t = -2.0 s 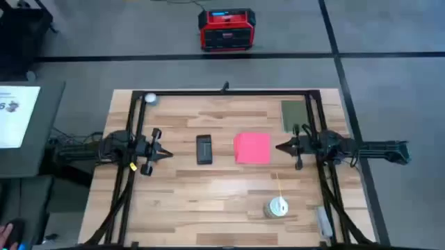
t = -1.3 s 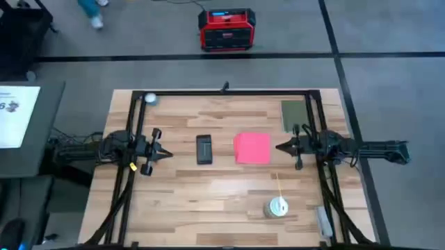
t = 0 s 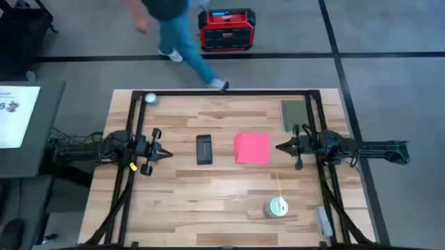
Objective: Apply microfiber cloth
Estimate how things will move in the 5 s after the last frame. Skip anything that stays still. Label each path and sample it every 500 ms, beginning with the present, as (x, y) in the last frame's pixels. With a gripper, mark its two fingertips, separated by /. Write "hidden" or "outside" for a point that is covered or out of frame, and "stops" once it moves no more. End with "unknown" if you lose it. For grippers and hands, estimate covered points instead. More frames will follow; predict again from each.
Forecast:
pink microfiber cloth: (252, 148) (252, 148) (252, 148) (252, 148) (252, 148) (252, 148) (252, 148) (250, 149) (232, 178) (229, 190) (227, 197)
left gripper: (173, 154)/(173, 156) (173, 154)/(173, 156) (174, 153)/(174, 154) (174, 150)/(174, 152) (175, 148)/(175, 150) (175, 146)/(175, 148) stops
right gripper: (275, 146)/(275, 148) (276, 141)/(276, 143) (268, 136)/(268, 141) (254, 129)/(254, 139) (248, 128)/(248, 144) (249, 138)/(249, 154) (243, 144)/(243, 153) (239, 148)/(240, 151) (225, 178)/(225, 181) (218, 188)/(220, 195) (211, 187)/(213, 197)

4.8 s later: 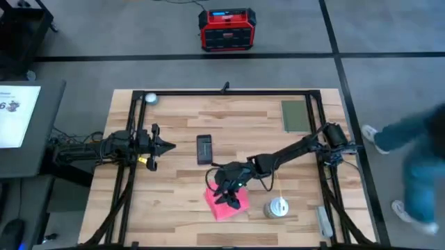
black smartphone: (204, 149) (204, 149) (204, 149) (204, 149) (207, 151) (212, 152) (218, 151) stops
left gripper: (176, 144)/(176, 147) (176, 144)/(176, 147) (176, 144)/(176, 147) (176, 144)/(176, 147) (179, 147)/(179, 149) (183, 149)/(183, 151) (187, 148)/(187, 150) (194, 148)/(193, 151) (201, 150)/(200, 153) (209, 152)/(207, 156) (208, 151)/(207, 156)
right gripper: (213, 194)/(216, 203) (207, 172)/(210, 181) (202, 157)/(212, 161) (197, 149)/(212, 149) (200, 151)/(215, 150) (205, 152)/(220, 150) (210, 153)/(225, 149) stops

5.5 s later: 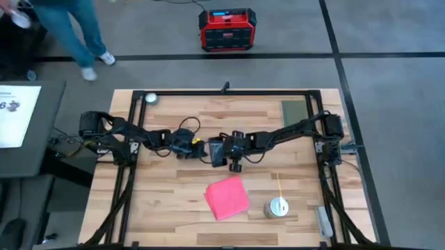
black smartphone: (218, 151) (218, 152) (218, 152) (220, 154) (221, 155) (217, 157) (214, 157) (212, 155) (211, 157) (211, 158) (216, 147)
left gripper: (207, 150)/(207, 156) (212, 147)/(211, 154) (218, 144)/(216, 151) (220, 147)/(218, 154) (222, 150)/(220, 156) (219, 153)/(217, 157) (216, 154)/(214, 158) (213, 153)/(211, 156) (210, 155)/(209, 157) (210, 156)/(209, 158) (217, 147)/(216, 149)
right gripper: (211, 153)/(225, 151) (211, 153)/(226, 151) (211, 153)/(226, 151) (213, 155)/(227, 152) (214, 157)/(228, 152) (211, 156)/(225, 156) (210, 154)/(223, 158) (211, 150)/(223, 157) (211, 148)/(224, 156) (213, 143)/(225, 151) (227, 132)/(232, 138)

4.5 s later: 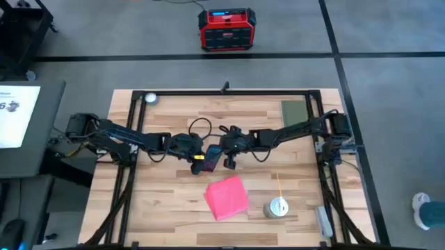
black smartphone: (211, 158) (216, 147) (216, 129) (229, 134) (240, 137) (246, 137) (255, 139) (260, 141) (262, 143) stops
left gripper: (210, 156)/(209, 158) (217, 147)/(216, 149) (219, 129)/(218, 131) (233, 134)/(232, 136) (245, 138)/(243, 140) (250, 137)/(249, 139) (258, 140)/(257, 142) (263, 141)/(262, 143) (265, 144)/(264, 146) stops
right gripper: (213, 143)/(225, 151) (227, 132)/(232, 138) (254, 149)/(258, 153) (275, 161)/(279, 165) (293, 174)/(296, 176) (287, 183)/(291, 186) (285, 191)/(291, 195) (285, 193)/(293, 204) (283, 193)/(292, 209) (281, 192)/(290, 209) (277, 192)/(288, 209)

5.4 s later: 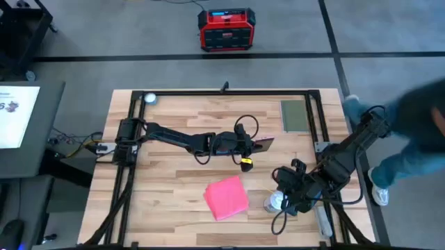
black smartphone: (260, 145) (244, 140) (233, 142) (226, 148) (223, 151) (223, 151) (227, 147) (232, 150) (237, 154) (240, 157) (241, 158)
left gripper: (262, 146)/(261, 148) (246, 140)/(245, 142) (236, 142)/(234, 144) (229, 149)/(227, 151) (226, 152)/(225, 153) (225, 152)/(224, 153) (230, 148)/(229, 150) (236, 151)/(234, 153) (241, 156)/(239, 158) (244, 158)/(243, 160) (245, 158)/(243, 160)

